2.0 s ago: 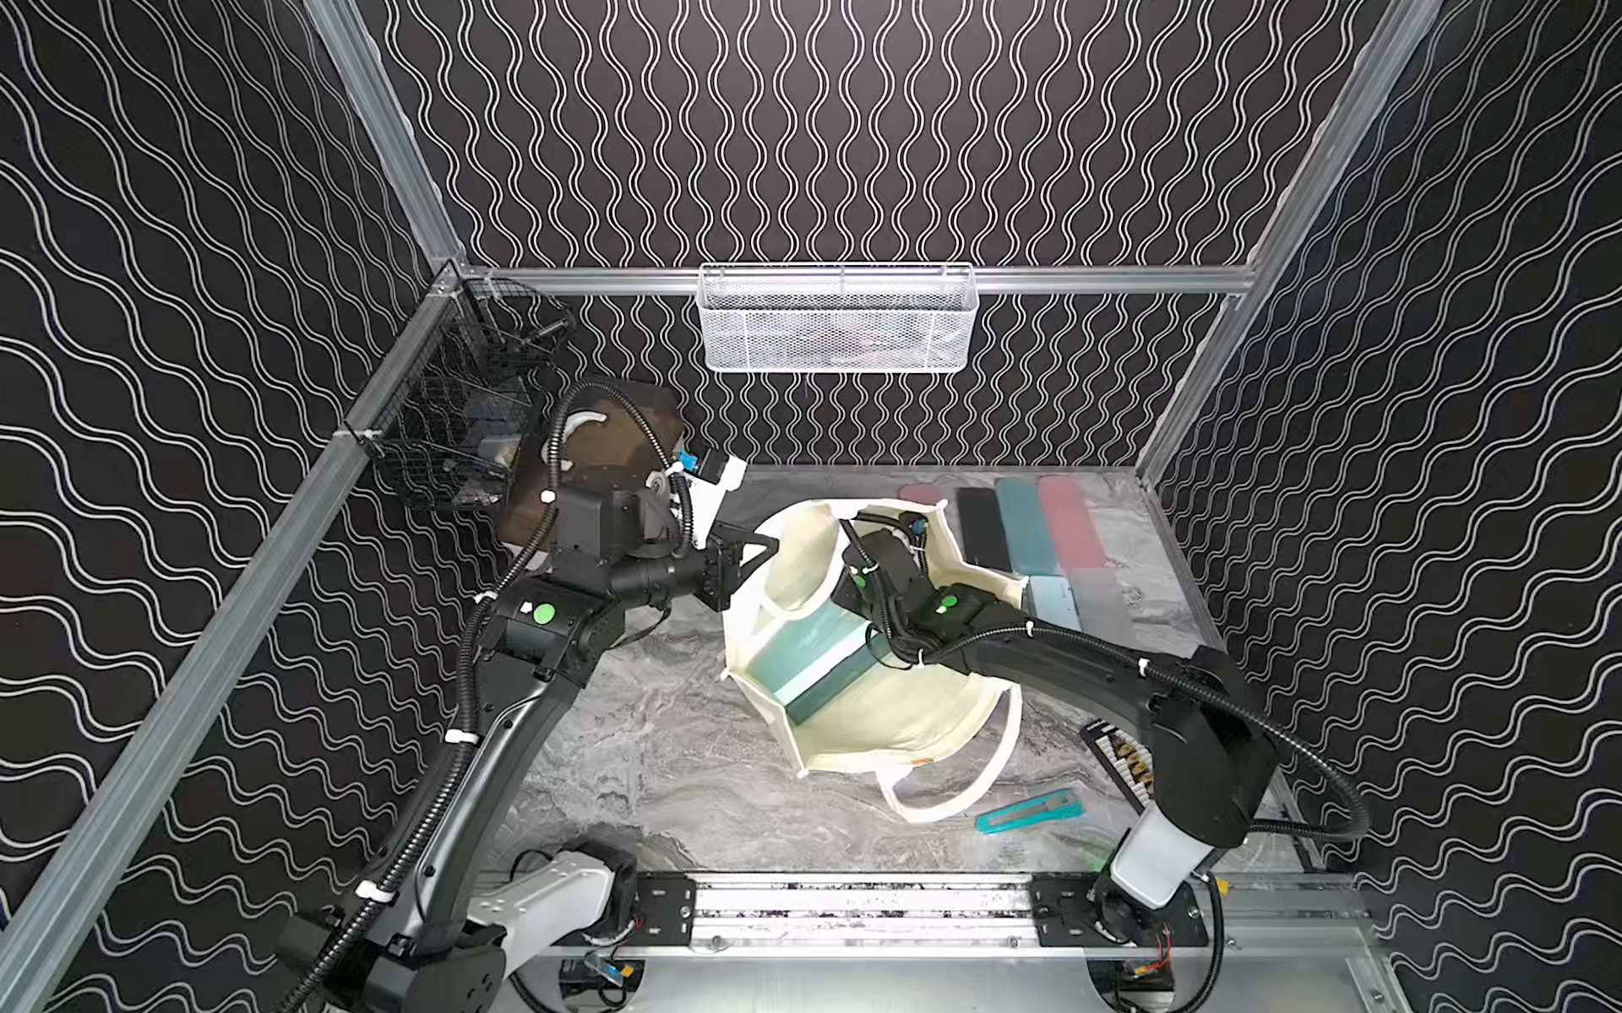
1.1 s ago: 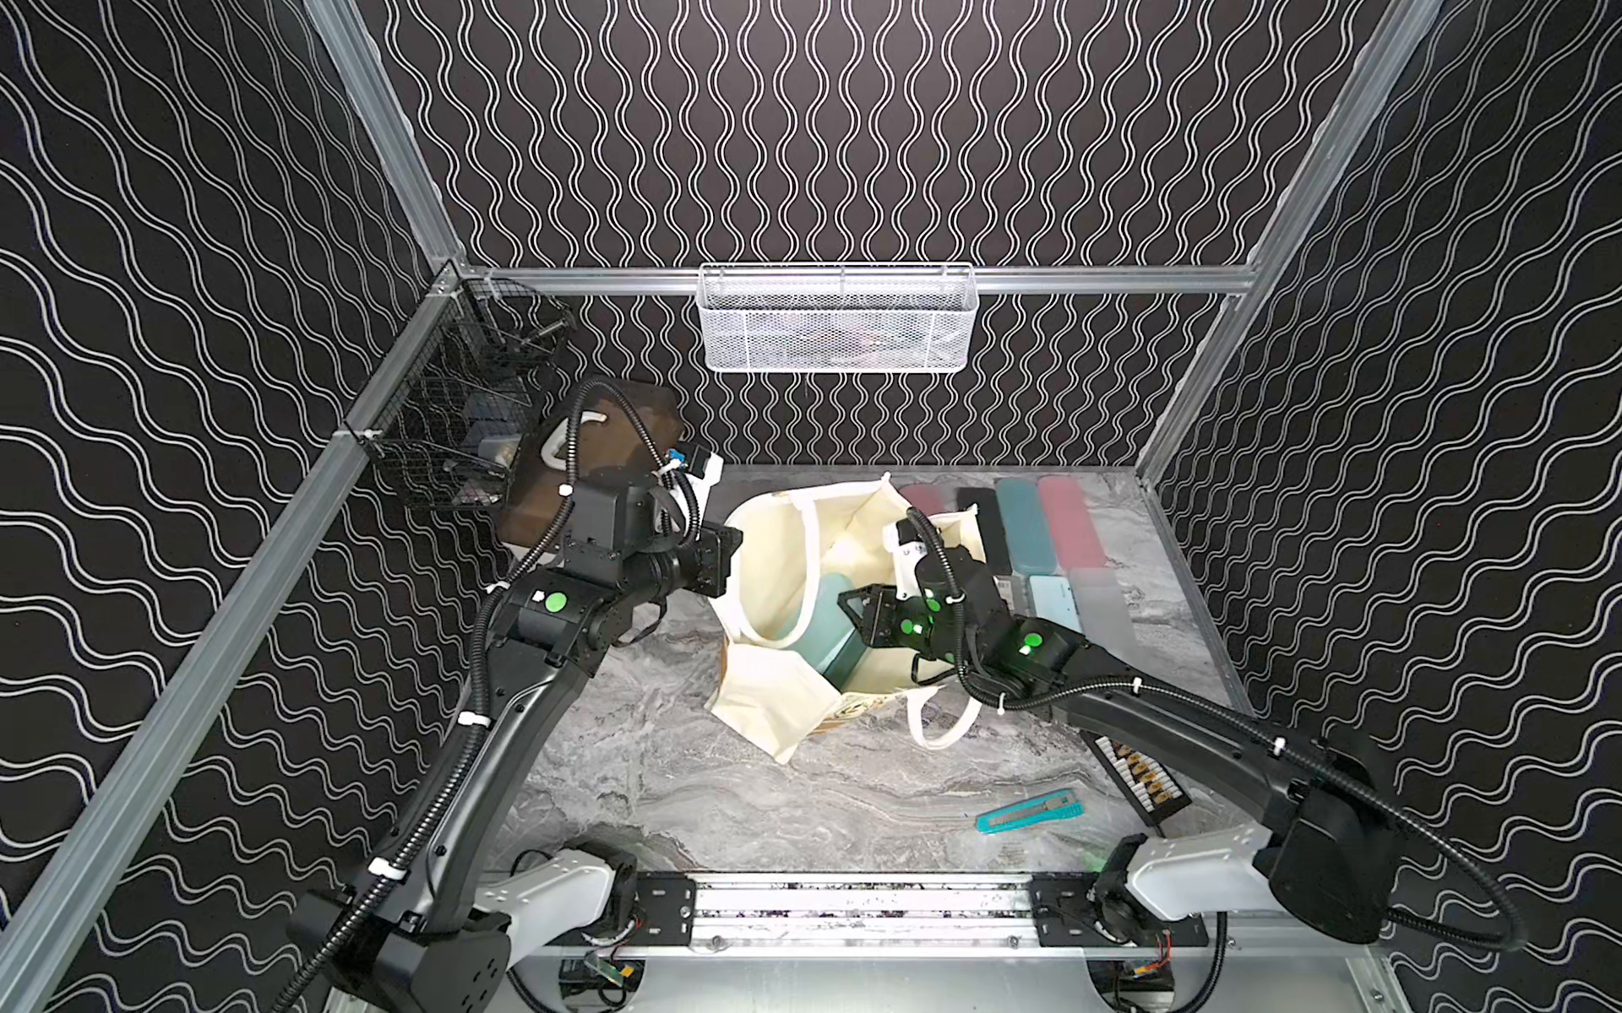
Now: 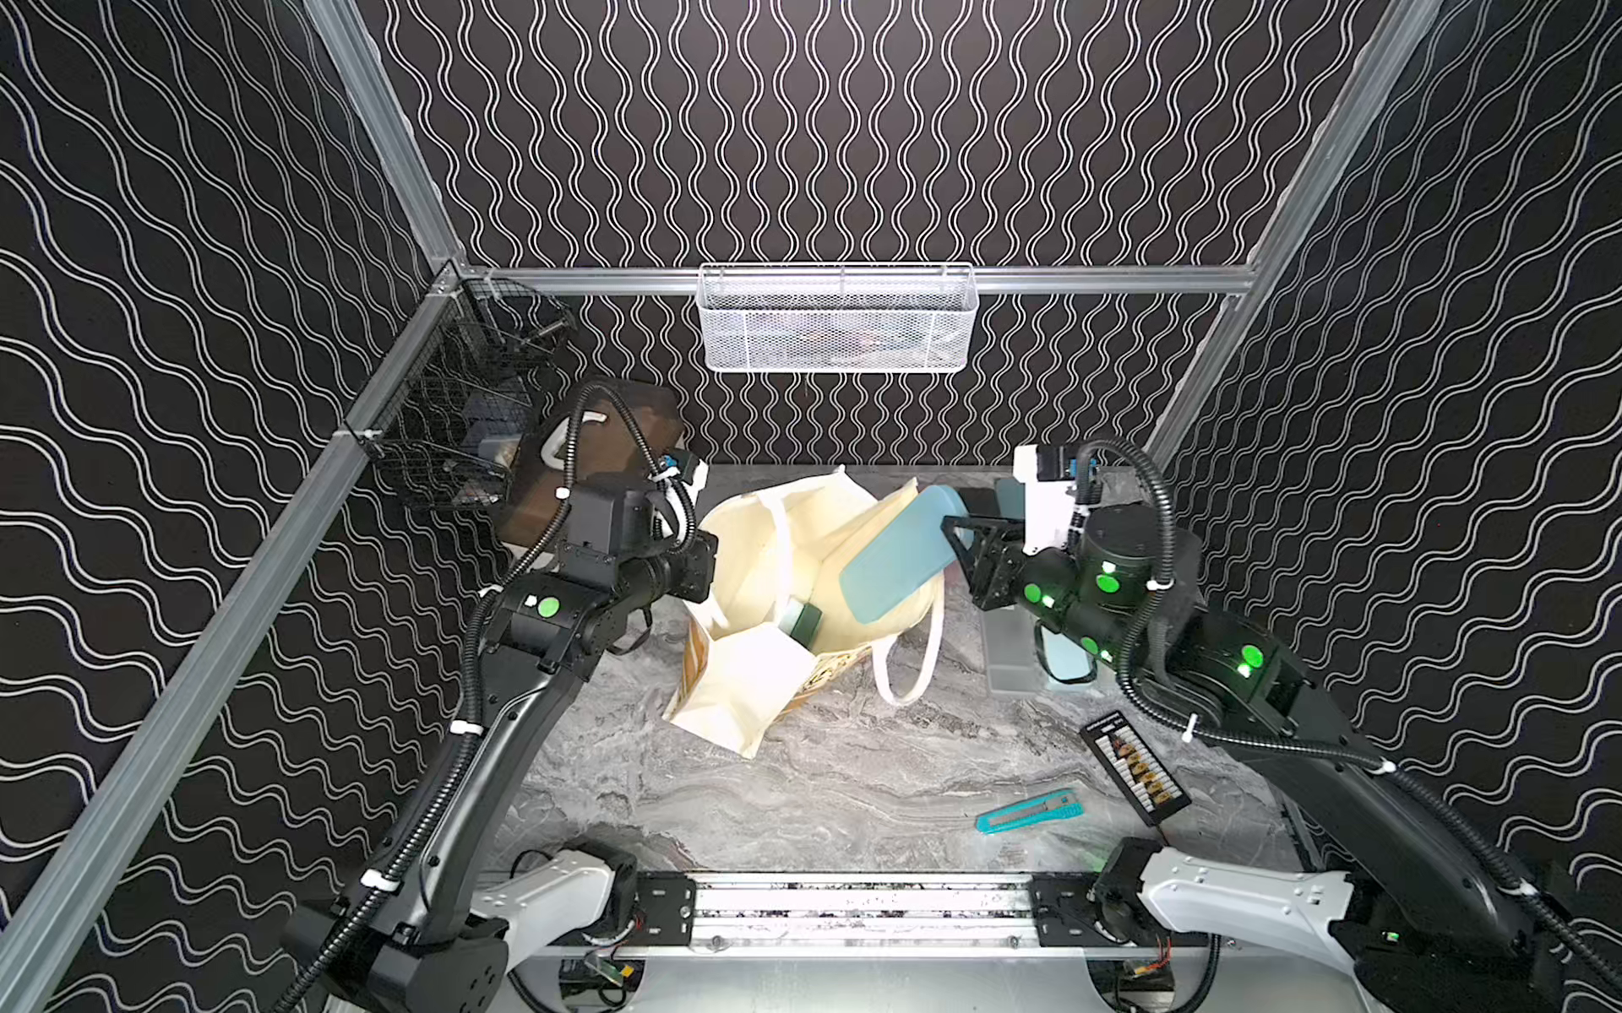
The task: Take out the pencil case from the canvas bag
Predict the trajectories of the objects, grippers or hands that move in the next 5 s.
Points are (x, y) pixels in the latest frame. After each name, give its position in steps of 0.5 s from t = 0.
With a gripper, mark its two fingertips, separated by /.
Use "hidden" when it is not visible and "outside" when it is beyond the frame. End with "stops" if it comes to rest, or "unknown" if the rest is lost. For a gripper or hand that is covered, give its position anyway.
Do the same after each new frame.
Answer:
cream canvas bag: (796, 603) (770, 598) (672, 648) (693, 643) (711, 640) (717, 650) (721, 655) (713, 636) (707, 615) stops
teal pencil case: (902, 552) (983, 529) (978, 595) (957, 646) (937, 686) (924, 686) (912, 687) (913, 689) (915, 689) (916, 686) (921, 671)
dark green pencil case: (786, 641) (755, 633) (626, 648) (658, 650) (686, 653) (695, 666) (701, 673) (695, 655) (687, 643) stops
pale mint pencil case: (773, 631) (743, 626) (621, 631) (650, 633) (676, 638) (685, 649) (691, 655) (684, 638) (674, 628) stops
left gripper: (717, 537)/(715, 547) (694, 537)/(692, 547) (654, 524)/(651, 534) (658, 524)/(656, 534) (663, 525)/(660, 535) (671, 530)/(668, 540) (675, 533)/(673, 543) (668, 527)/(665, 537) stops
right gripper: (943, 522)/(963, 560) (1021, 506)/(1037, 547) (991, 547)/(999, 580) (964, 581)/(976, 600) (939, 608)/(955, 616) (922, 608)/(941, 620) (910, 607)/(932, 622) (916, 618)/(938, 630) (887, 683)/(941, 682) (881, 696)/(946, 693) (888, 679)/(952, 677)

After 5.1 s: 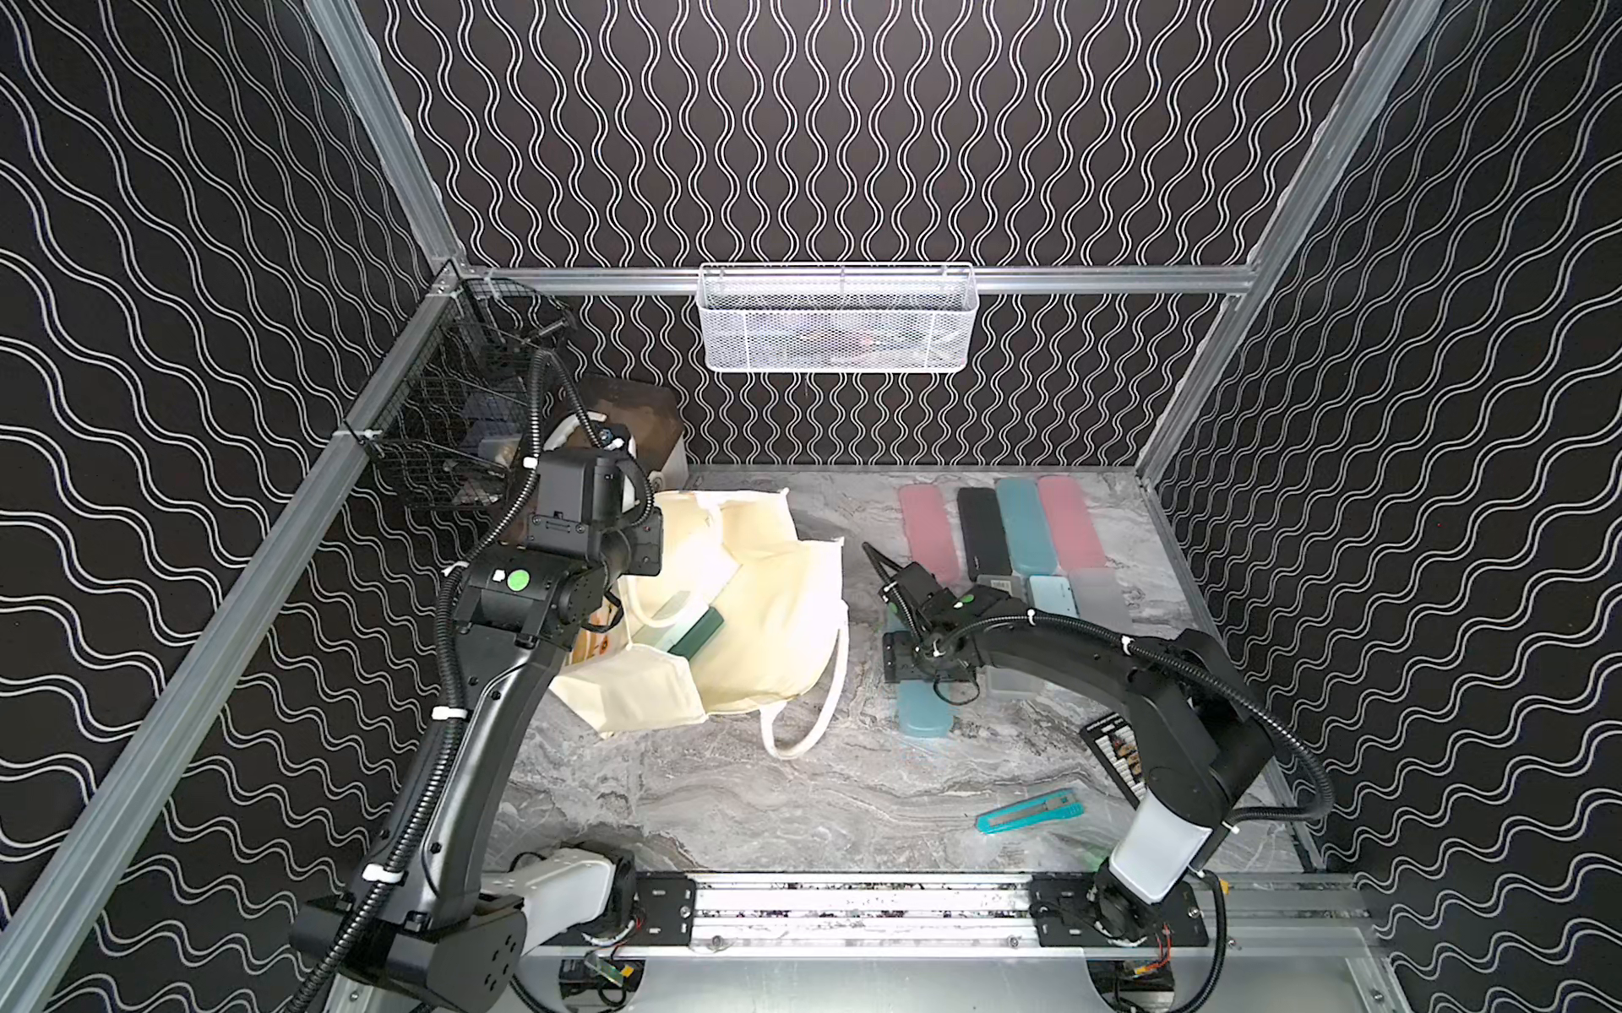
cream canvas bag: (705, 613) (705, 613) (714, 614) (723, 615) (736, 623) (750, 631) (759, 636) (778, 639) (811, 641) (824, 633) (821, 628)
teal pencil case: (922, 669) (950, 646) stops
dark green pencil case: (687, 641) (687, 641) (690, 640) (694, 638) (713, 637) (734, 636) (743, 639) (758, 642) (783, 646) (793, 641) (788, 631)
pale mint pencil case: (674, 626) (674, 626) (679, 622) (683, 619) (706, 612) (729, 607) (736, 614) (749, 616) (770, 613) stops
left gripper: (659, 519)/(656, 529) (664, 522)/(661, 532) (672, 521)/(670, 531) (680, 519)/(678, 530) (699, 518)/(697, 528) (718, 518)/(715, 528) (721, 527)/(718, 537) (729, 535)/(727, 545) (745, 544)/(745, 552) (755, 547)/(755, 555) (760, 550)/(760, 557)
right gripper: (890, 676)/(953, 674) (920, 648)/(981, 648) (931, 626)/(987, 630) (943, 605)/(992, 611) (877, 633)/(916, 656) (807, 666)/(835, 704) (798, 668)/(814, 706) (803, 654)/(808, 689) (826, 618)/(826, 646) (834, 608)/(836, 638) (831, 600)/(836, 631)

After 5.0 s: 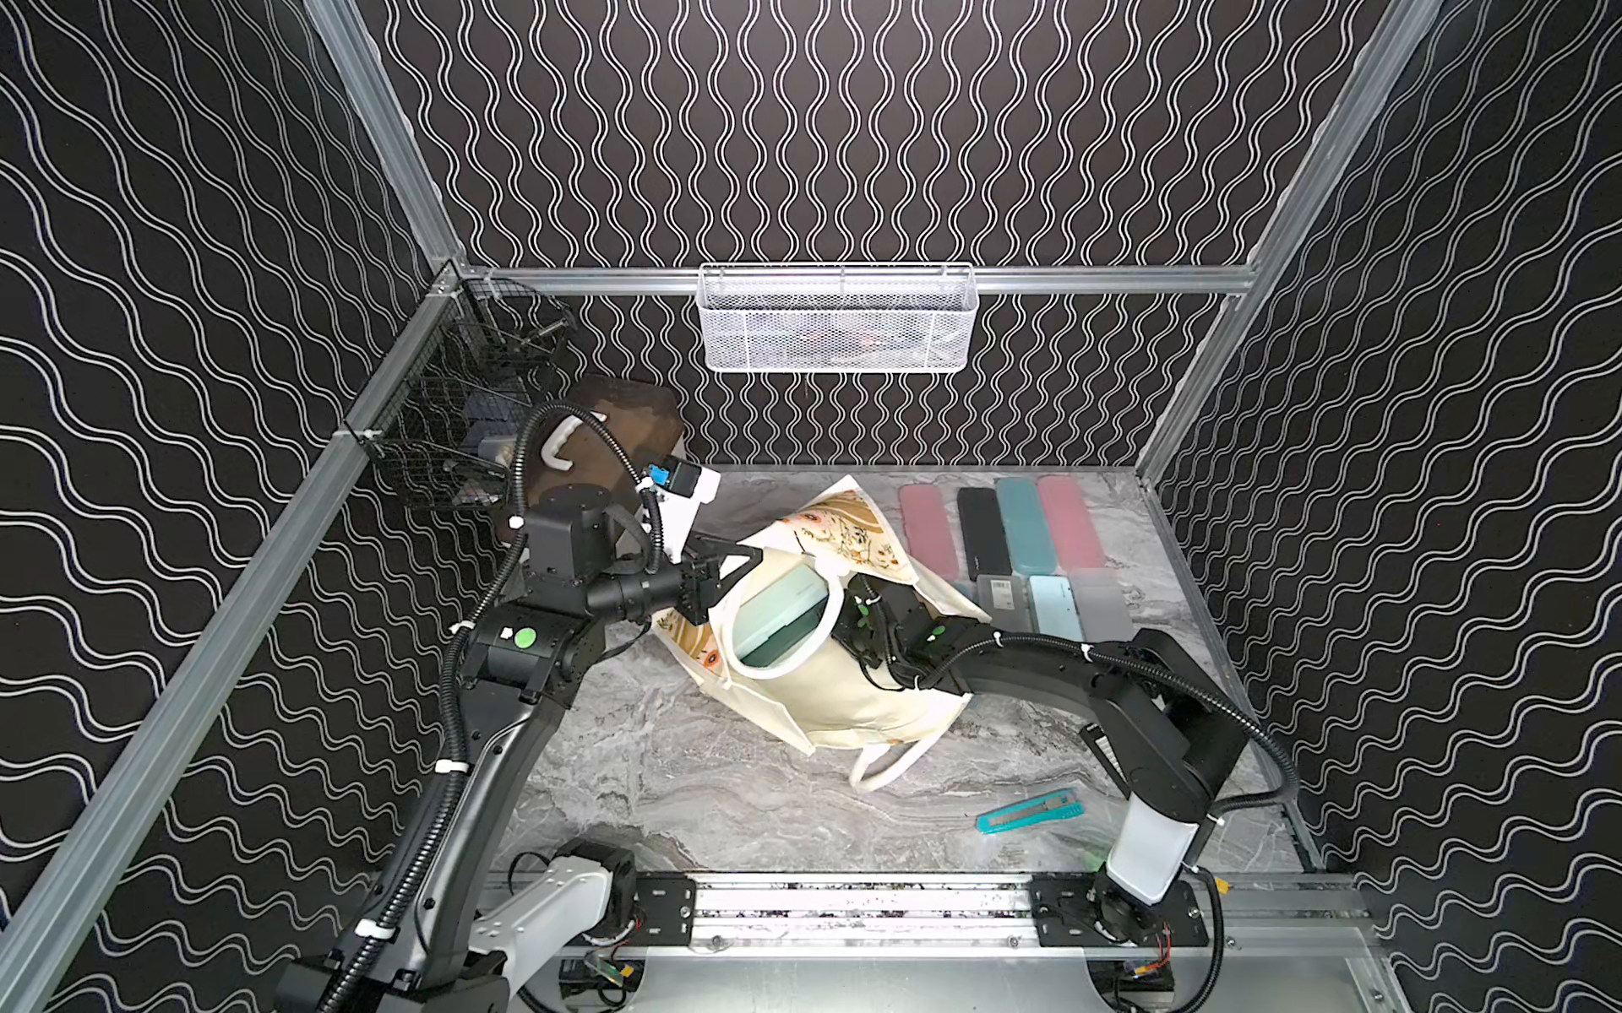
cream canvas bag: (821, 628) (822, 626) (824, 625) (824, 621) (829, 624) (857, 627) (861, 629) (860, 630) (860, 627) (854, 633) (818, 609)
dark green pencil case: (788, 631) (789, 631) (791, 630) (791, 626) (798, 630) (818, 641) (828, 635) (843, 634) (849, 641) (841, 643) (872, 599)
pale mint pencil case: (778, 605) (779, 602) (781, 600) (781, 598) (787, 602) (799, 625) (804, 633) (813, 644) (819, 652) (811, 658) hidden
right gripper: (831, 600)/(836, 631) (831, 599)/(836, 630) (831, 597)/(836, 628) (822, 592)/(832, 623) (838, 590)/(843, 621) (847, 592)/(853, 622) (849, 589)/(856, 621) (861, 592)/(867, 628) (865, 602)/(874, 641) (849, 610)/(862, 653) (890, 579)/(906, 622)

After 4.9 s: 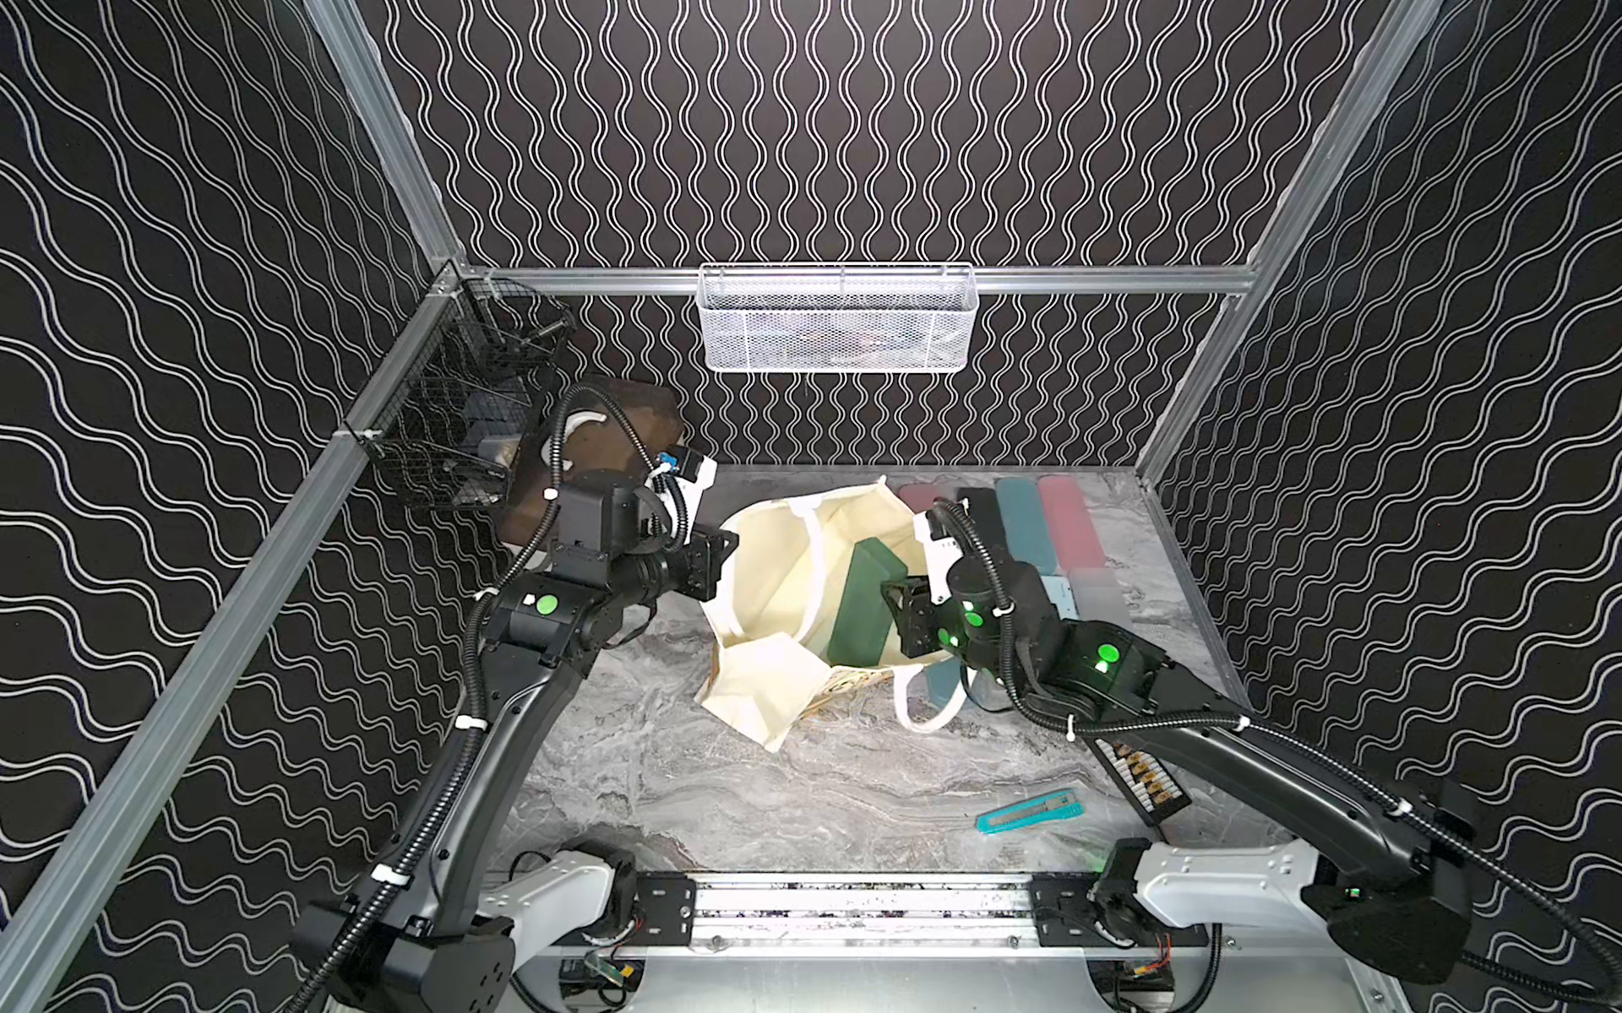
cream canvas bag: (819, 610) (814, 603) (796, 590) (735, 596) (696, 628) (693, 636) (700, 636) (692, 638) (701, 606) stops
dark green pencil case: (867, 608) (895, 565) (953, 527) (997, 548) (957, 603) (901, 632) (879, 644) stops
pale mint pencil case: hidden hidden (786, 631) (697, 626) (655, 644) (655, 644) (664, 645) (658, 650) (674, 630) stops
left gripper: (738, 534)/(735, 544) (727, 534)/(725, 544) (707, 534)/(705, 544) (675, 526)/(673, 536) (653, 530)/(650, 540) (653, 532)/(650, 542) (654, 532)/(651, 542) (654, 526)/(651, 536) (659, 507)/(657, 517) (636, 499)/(634, 509) (631, 501)/(629, 512)
right gripper: (882, 588)/(897, 631) (920, 544)/(940, 588) (983, 506)/(999, 555) (1017, 523)/(1018, 567) (977, 553)/(989, 580) (921, 576)/(940, 591) (896, 588)/(916, 601) (902, 586)/(929, 601) (898, 626)/(946, 634) (854, 676)/(912, 676) (854, 681)/(912, 681)

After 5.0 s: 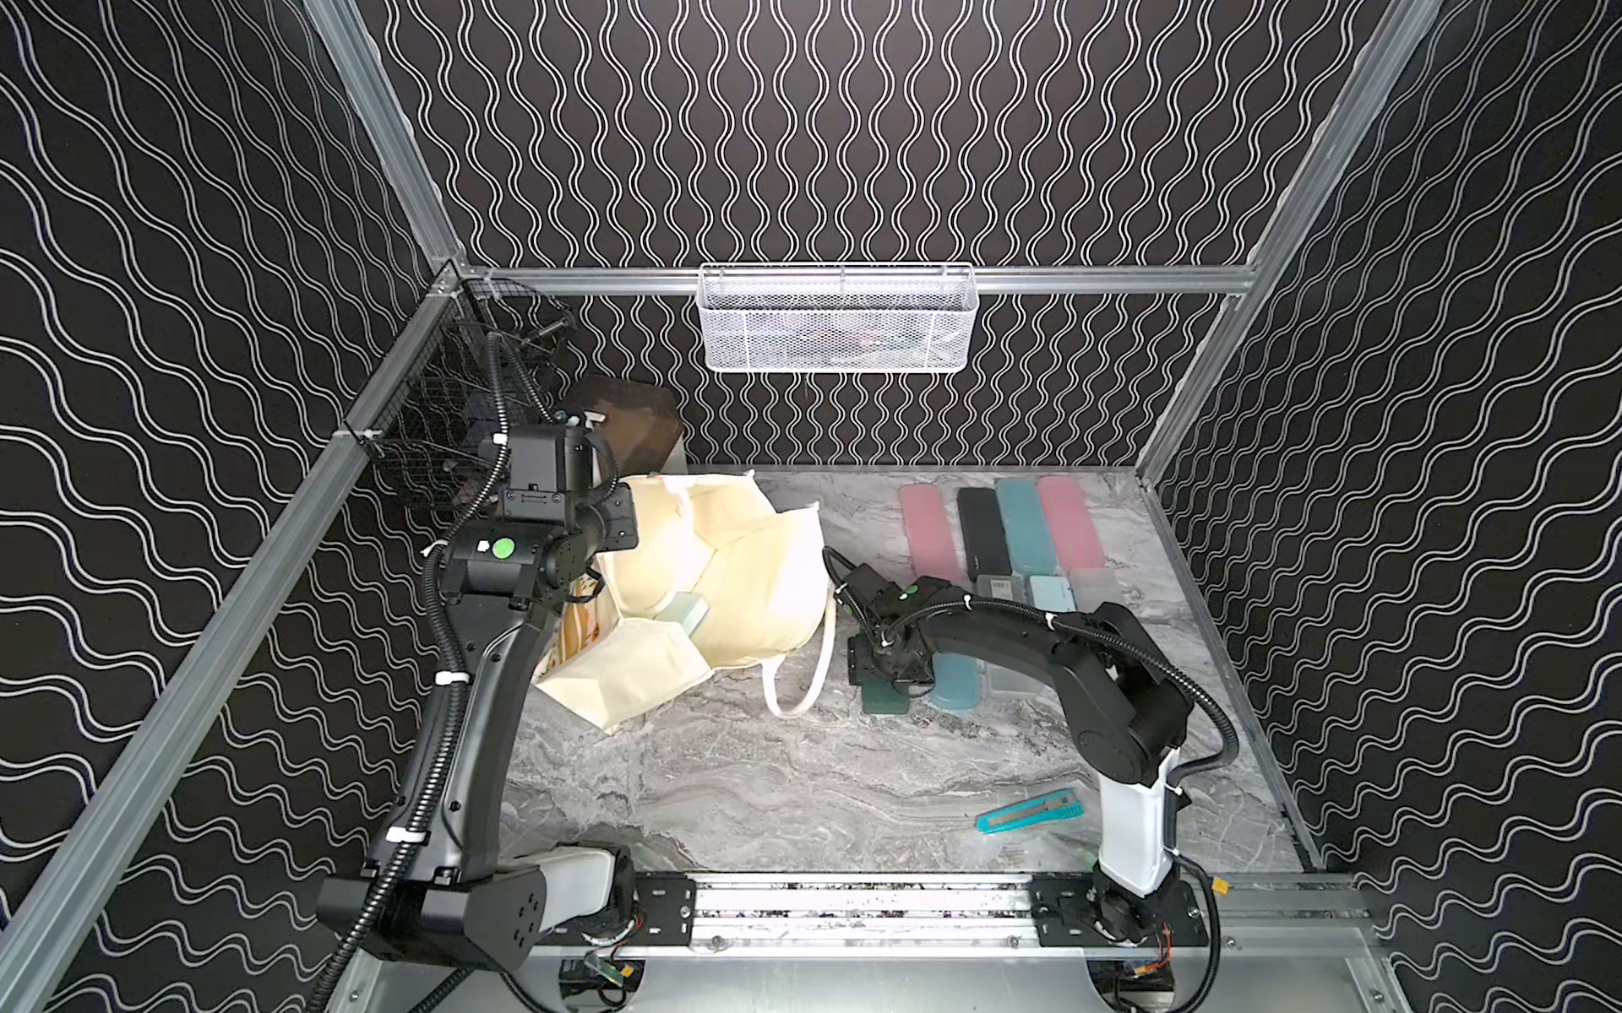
cream canvas bag: (692, 598) (689, 613) (682, 618) (679, 620) (677, 618) (691, 607) (716, 599) (742, 608) (753, 610) (755, 605) (760, 597)
dark green pencil case: (884, 651) (877, 628) (888, 576) (886, 549) stops
pale mint pencil case: (672, 628) (664, 641) (655, 652) (651, 656) (651, 656) (662, 637) (688, 615) (721, 608) (725, 608) (727, 598) (732, 581)
left gripper: (631, 501)/(629, 512) (621, 517)/(621, 527) (612, 533)/(612, 543) (609, 538)/(609, 548) (610, 535)/(610, 546) (634, 522)/(634, 532) (671, 504)/(671, 513) (701, 494)/(701, 501) stops
right gripper: (854, 681)/(912, 681) (852, 651)/(907, 651) (864, 597)/(915, 597) (863, 568)/(913, 568) (858, 559)/(909, 559) (881, 550)/(929, 553) (887, 559)/(926, 577) (841, 598)/(865, 639) (789, 648)/(805, 691) (775, 653)/(783, 689) (765, 618)/(779, 642)

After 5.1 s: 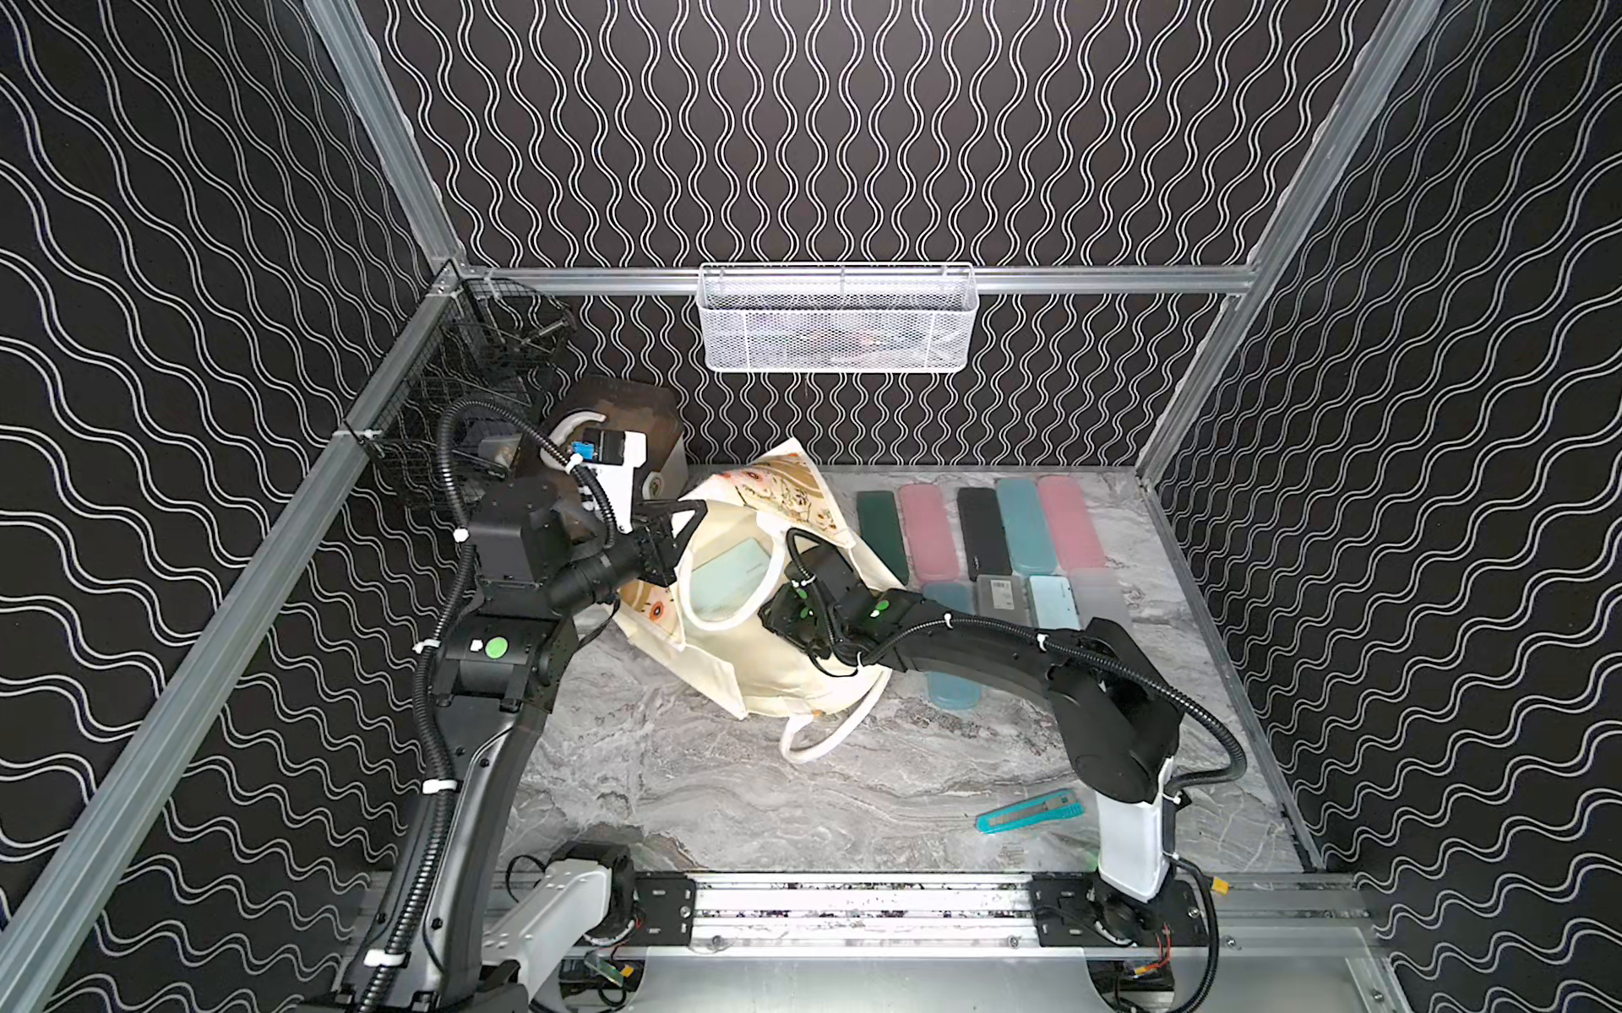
cream canvas bag: (760, 595) (783, 591) (797, 584) (815, 582) (826, 580) (826, 580) (816, 590) (799, 610) (801, 594) (756, 605) (712, 620)
pale mint pencil case: (732, 577) (746, 583) (752, 584) (759, 580) (764, 577) (771, 576) (781, 586) (781, 605) (797, 613) (791, 602) (796, 593)
right gripper: (763, 610)/(778, 633) (772, 572)/(790, 601) (783, 553)/(798, 583) (796, 544)/(809, 575) (803, 539)/(816, 570) (804, 541)/(817, 571) (803, 550)/(814, 583) (793, 567)/(802, 606) (807, 573)/(821, 615) (798, 571)/(818, 620) (808, 562)/(831, 615)

